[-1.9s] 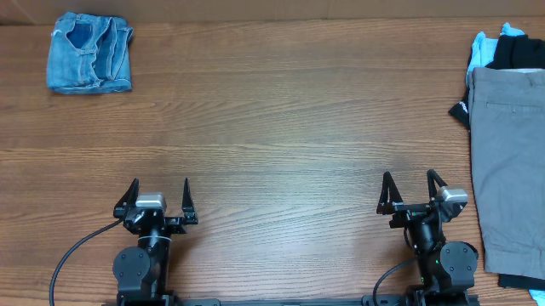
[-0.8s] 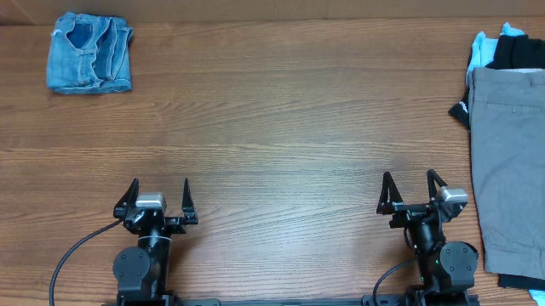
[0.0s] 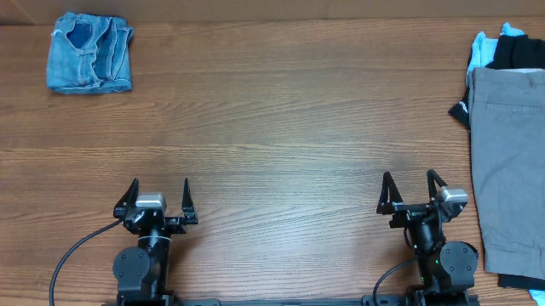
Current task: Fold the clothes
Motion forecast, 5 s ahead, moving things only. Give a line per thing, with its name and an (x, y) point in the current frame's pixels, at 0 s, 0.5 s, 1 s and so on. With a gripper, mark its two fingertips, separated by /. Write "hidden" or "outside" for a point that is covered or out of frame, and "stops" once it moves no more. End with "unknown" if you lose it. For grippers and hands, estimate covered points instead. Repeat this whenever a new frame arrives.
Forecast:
gray shorts: (519, 172) (519, 172) (519, 172) (519, 172) (519, 172) (519, 172) (519, 172) (519, 172) (519, 172) (519, 172) (509, 162)
robot's right gripper: (387, 173)/(429, 171) (381, 174)/(416, 165) (396, 168)/(436, 157) (421, 79)/(472, 88) (439, 55)/(485, 61) (452, 74)/(495, 73) (455, 89)/(491, 87) (470, 89)/(496, 89) (473, 84)/(492, 85) (472, 80)/(496, 82) (479, 78)/(489, 79)

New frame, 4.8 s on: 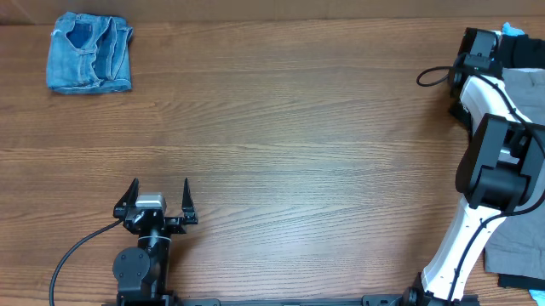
gray shorts: (519, 172) (494, 147) (470, 123) (446, 99) (278, 100) (269, 108) (269, 108) (269, 108) (269, 108) (269, 108) (275, 112)
robot's right gripper: (478, 74)/(496, 76) (485, 79)/(485, 79) (526, 41)/(527, 42) (343, 12)/(344, 12) (204, 90)/(205, 90) (200, 88)/(224, 79) (343, 93)/(384, 94) (362, 103)/(393, 118) (357, 118)/(385, 131) (351, 118)/(375, 129) (362, 130)/(362, 130)

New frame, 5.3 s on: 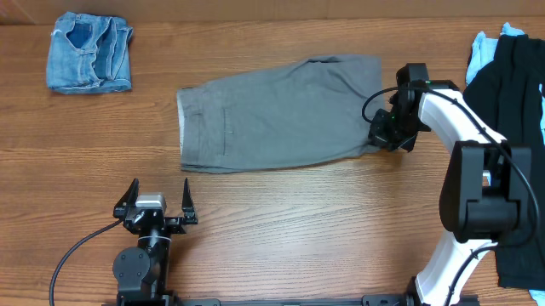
robot's left gripper: (138, 180)/(185, 180) (138, 180)/(185, 180) (138, 180)/(185, 180) (138, 180)/(185, 180) (138, 180)/(185, 180) (122, 168)/(176, 168) (127, 128)/(182, 137) (177, 76)/(215, 91) (177, 94)/(213, 99) (173, 121)/(202, 116) (181, 130)/(207, 123)
robot's right gripper: (375, 145)/(376, 145) (373, 154)/(384, 158) (386, 130)/(424, 146) (405, 82)/(439, 103) (401, 74)/(433, 96) stops

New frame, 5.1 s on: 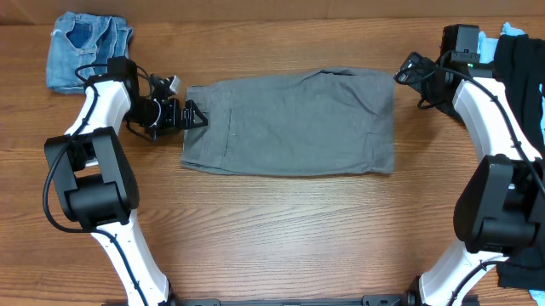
gray shorts: (290, 124) (290, 124) (290, 124) (290, 124) (290, 124) (289, 127) (276, 133) (202, 131) (192, 121) (212, 114) (233, 113)
robot's left gripper: (181, 129)/(207, 122) (186, 127)/(209, 120) (183, 127)/(208, 120) (174, 120)/(201, 114) (187, 117)/(212, 113) (210, 125)/(211, 125) (183, 133)/(183, 133) (103, 114)/(103, 114) (129, 84)/(129, 84) (163, 67)/(164, 67) (208, 69)/(208, 69)

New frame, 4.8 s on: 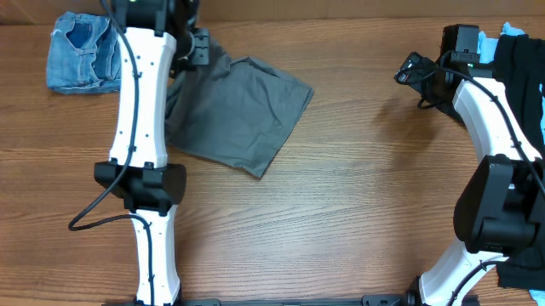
gray shorts: (227, 112) (237, 113) (239, 114) (241, 115) (242, 115) (242, 115) (242, 115) (242, 115) (242, 115) (238, 112) (220, 99)
robot's left gripper: (193, 64)/(194, 64) (238, 79)/(238, 79) (258, 100)/(261, 100) (263, 99)/(272, 101) (269, 89)/(269, 89) (283, 98)/(283, 99) (289, 110)/(289, 110) (207, 53)/(228, 53) (173, 97)/(198, 91) (192, 105)/(213, 100) (206, 111)/(208, 111)

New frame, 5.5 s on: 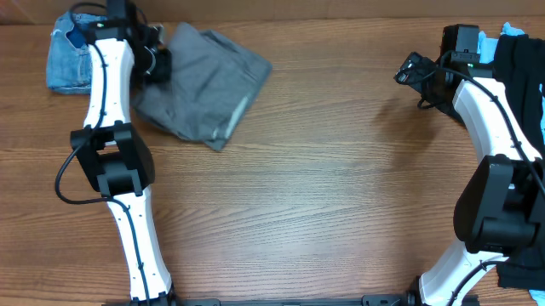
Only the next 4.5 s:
gray shorts: (203, 85) (173, 68) (143, 50) (127, 49) (111, 44) (97, 39) (96, 41) (91, 49) stops
robot's left gripper: (165, 76)/(165, 76) (138, 53)/(138, 53) (115, 32)/(115, 32) (96, 29)/(97, 29) (78, 18)/(78, 18) (55, 14)/(55, 14) (51, 25)/(52, 25) (32, 49)/(44, 43) (23, 46)/(43, 36) (62, 13)/(62, 13)

